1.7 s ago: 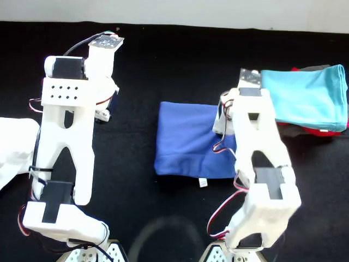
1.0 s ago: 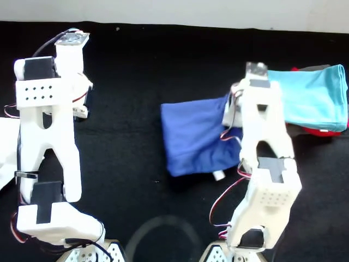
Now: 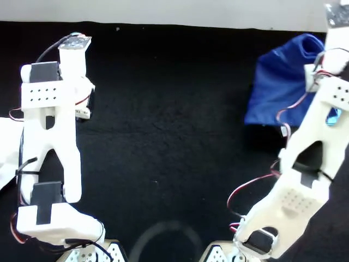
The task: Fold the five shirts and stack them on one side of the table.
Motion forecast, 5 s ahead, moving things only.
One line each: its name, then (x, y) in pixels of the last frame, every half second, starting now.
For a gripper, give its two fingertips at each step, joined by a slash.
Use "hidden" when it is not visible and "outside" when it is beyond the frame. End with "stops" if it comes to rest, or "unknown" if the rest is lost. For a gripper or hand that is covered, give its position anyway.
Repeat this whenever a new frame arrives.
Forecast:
blue folded shirt: (291, 82) (299, 89) (302, 93) stops
white printed T-shirt: (20, 145) (20, 145) (20, 145) (20, 145) (20, 145) (26, 142) (43, 136) (60, 129) (96, 120) (129, 123) (121, 133)
left gripper: (80, 114)/(89, 114) (80, 114)/(89, 114) (70, 107)/(81, 108) outside outside outside outside outside (86, 69)/(93, 71) (109, 75)/(115, 77) (63, 124)/(68, 126)
right gripper: (327, 61)/(332, 63) (336, 78)/(341, 80) (344, 85)/(347, 87) (341, 80)/(347, 83) (335, 72)/(346, 75) (320, 78)/(333, 81) (289, 105)/(302, 106) (258, 132)/(271, 131) (237, 150)/(251, 147) (225, 146)/(239, 142) (190, 141)/(203, 135)

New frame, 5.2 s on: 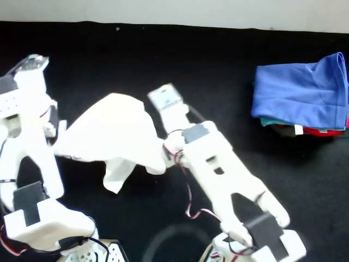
white printed T-shirt: (113, 137) (111, 139) (116, 137) (122, 135) (139, 129) (174, 116) (178, 124) (174, 137) (173, 138) (172, 140) (172, 141)
left gripper: (54, 142)/(58, 144) (53, 148)/(58, 149) (59, 145)/(63, 146) (64, 143)/(69, 144) (80, 133)/(85, 134) (111, 111)/(116, 113) (118, 112)/(127, 113) (119, 118)/(133, 119) (117, 128)/(133, 130) (115, 138)/(133, 142) (116, 144)/(134, 148)
right gripper: (171, 152)/(184, 145) (149, 160)/(159, 154) (163, 140)/(172, 135) (178, 120)/(184, 117) (206, 97)/(211, 95) (256, 70)/(261, 69) (258, 95)/(263, 94) (249, 133)/(254, 132) stops

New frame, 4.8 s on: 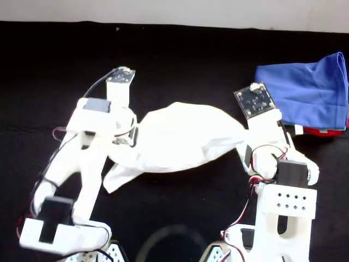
white printed T-shirt: (172, 141) (172, 141) (172, 140) (179, 128) (189, 112) (194, 129) (197, 153) (195, 159) (183, 138) (175, 123) (176, 133)
left gripper: (114, 145)/(133, 148) (119, 144)/(137, 147) (120, 145)/(128, 146) (104, 116)/(109, 117) (84, 80)/(89, 81) (65, 86)/(71, 87) (47, 102)/(54, 103) (44, 104)/(52, 105) (65, 84)/(71, 86) (86, 71)/(90, 72) (95, 81)/(100, 82)
right gripper: (248, 135)/(253, 133) (248, 135)/(253, 133) (248, 135)/(253, 133) (280, 96)/(285, 94) (319, 47)/(326, 45) (330, 73)/(338, 71) (334, 117)/(343, 115) (321, 125)/(329, 123) (281, 77)/(288, 76) (248, 47)/(253, 46) (245, 67)/(250, 66)

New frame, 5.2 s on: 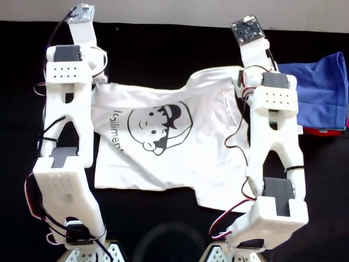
white printed T-shirt: (176, 135) (180, 145) (181, 150) (179, 150) (179, 150) (179, 150) (178, 148) (177, 150) (177, 148) (186, 136) (197, 145)
left gripper: (97, 85)/(101, 86) (107, 128)/(111, 129) (104, 153)/(117, 156) (95, 165)/(110, 169) (93, 171)/(109, 176) (98, 175)/(116, 180) (95, 169)/(100, 170) (95, 165)/(106, 168) (94, 152)/(99, 153) (69, 119)/(75, 120) (40, 117)/(47, 117)
right gripper: (245, 70)/(250, 69) (243, 86)/(248, 85) (240, 122)/(245, 121) (240, 122)/(245, 121) (240, 122)/(245, 121) (240, 122)/(245, 121) (240, 122)/(245, 121) (240, 122)/(245, 121) (243, 111)/(248, 109) (296, 77)/(302, 75) (328, 113)/(336, 113)

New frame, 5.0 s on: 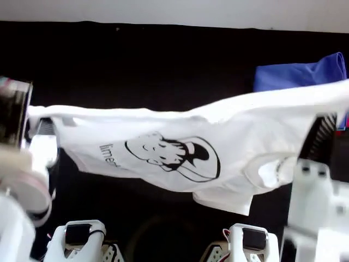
white printed T-shirt: (197, 145) (183, 138) (170, 128) (161, 116) (162, 136) (165, 142) (165, 145) (165, 147) (164, 149) (164, 148) (164, 144)
left gripper: (40, 117)/(47, 117) (43, 110)/(50, 111) (50, 96)/(56, 97) (67, 68)/(72, 70) (81, 107)/(86, 108) (78, 132)/(83, 134) (78, 143)/(89, 146) (79, 154)/(95, 158) (78, 147)/(96, 152) (77, 125)/(88, 127) (74, 114)/(79, 115)
right gripper: (328, 113)/(336, 113) (297, 63)/(305, 61) (266, 24)/(274, 20) (239, 34)/(245, 33) (228, 81)/(233, 80) (231, 109)/(236, 107) (233, 120)/(246, 115) (234, 131)/(257, 124) (230, 134)/(254, 126) (222, 119)/(235, 116) (219, 102)/(226, 100)

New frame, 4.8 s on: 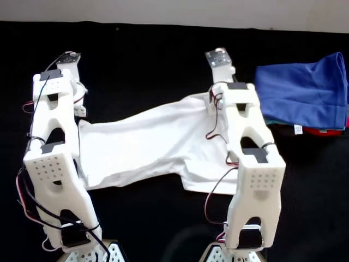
left gripper: (76, 120)/(81, 120) (70, 106)/(76, 106) (78, 113)/(84, 114) (82, 124)/(88, 125) (73, 123)/(79, 123) (74, 142)/(85, 146) (79, 174)/(91, 180) (65, 164)/(76, 167) (72, 160)/(83, 163) (81, 173)/(91, 176) (76, 182)/(84, 186)
right gripper: (220, 108)/(227, 106) (219, 93)/(225, 91) (219, 78)/(227, 77) (224, 64)/(234, 64) (214, 62)/(226, 61) (214, 80)/(227, 77) (208, 135)/(222, 132) (227, 151)/(240, 148) (223, 154)/(240, 149) (224, 164)/(237, 160) (227, 171)/(237, 168)

